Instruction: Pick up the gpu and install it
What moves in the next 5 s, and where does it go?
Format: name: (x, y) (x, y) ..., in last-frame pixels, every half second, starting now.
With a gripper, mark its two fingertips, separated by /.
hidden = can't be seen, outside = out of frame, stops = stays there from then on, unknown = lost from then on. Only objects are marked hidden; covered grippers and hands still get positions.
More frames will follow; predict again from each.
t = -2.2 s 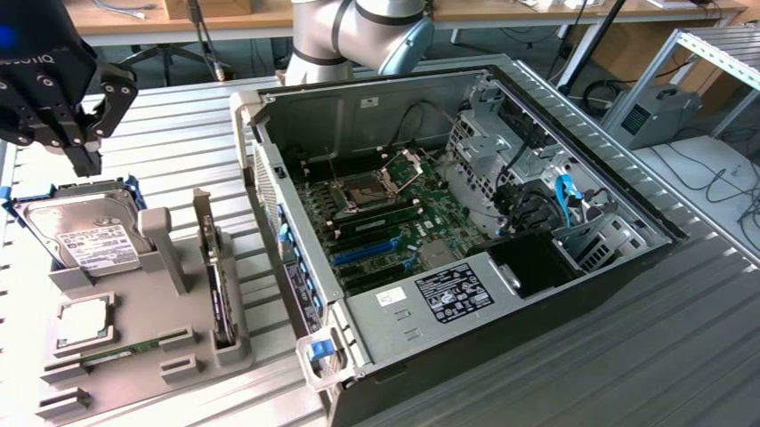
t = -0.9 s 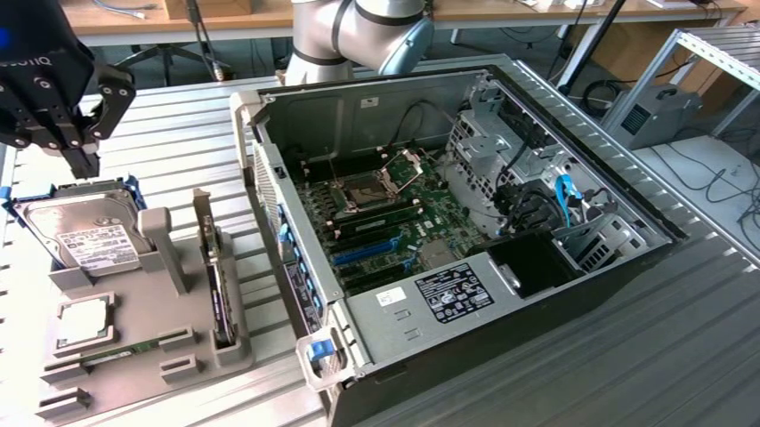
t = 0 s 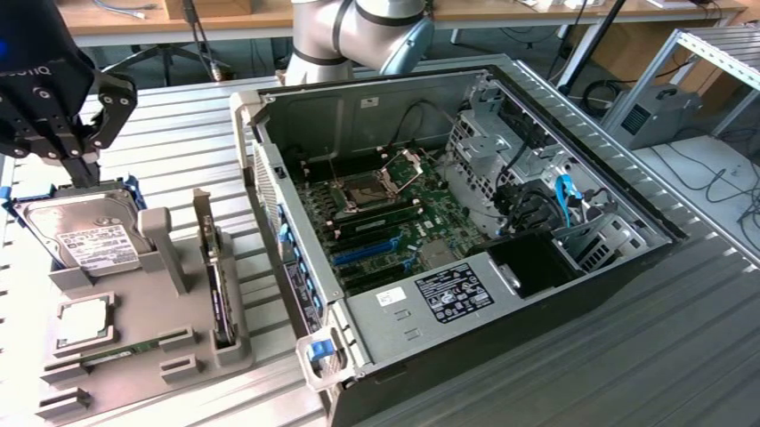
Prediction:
gripper: (91, 181)/(90, 181) (91, 189)/(91, 189) (92, 195)/(91, 195) (92, 202)/(91, 202) (92, 207)/(92, 207) (93, 212)/(92, 212) (93, 217)/(92, 217) (93, 222)/(92, 223) (93, 227)/(93, 227) (94, 230)/(93, 231) (94, 234)/(93, 234)

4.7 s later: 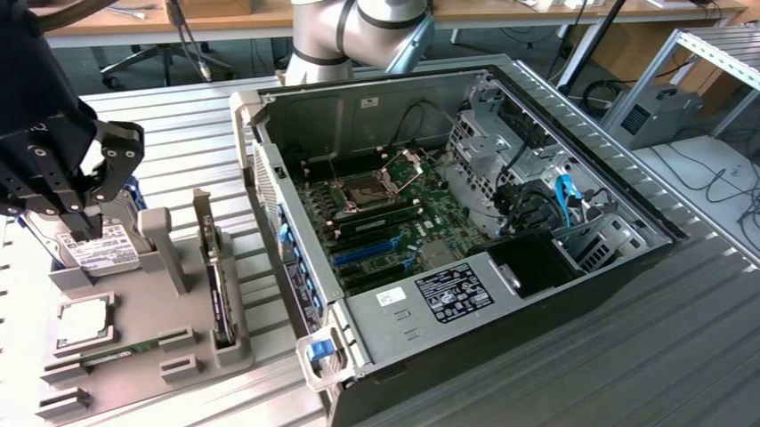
gripper: (94, 232)/(93, 232) (94, 235)/(93, 235) (94, 238)/(93, 238) (94, 241)/(93, 241) (94, 245)/(93, 245) (95, 247)/(94, 247) (98, 247)/(97, 247) (103, 246)/(102, 246) (108, 245)/(108, 245) (120, 242)/(119, 243) (145, 238)/(109, 245)

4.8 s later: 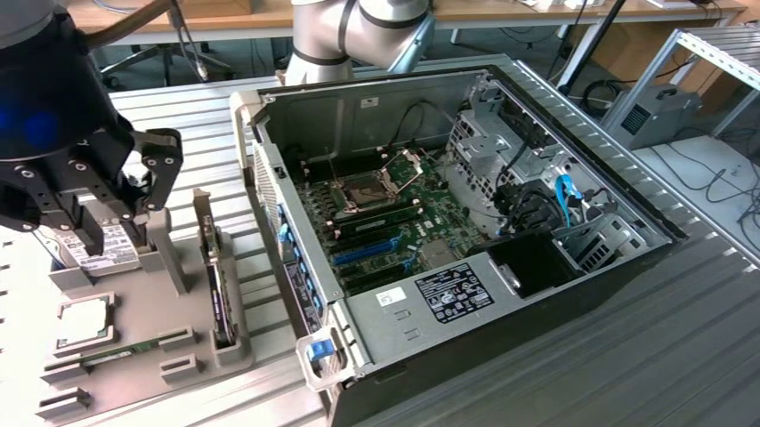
gripper: (138, 239)/(101, 246) (146, 239)/(110, 246) (153, 242)/(117, 249) (154, 243)/(118, 250) (154, 244)/(119, 251) (155, 245)/(120, 252) stops

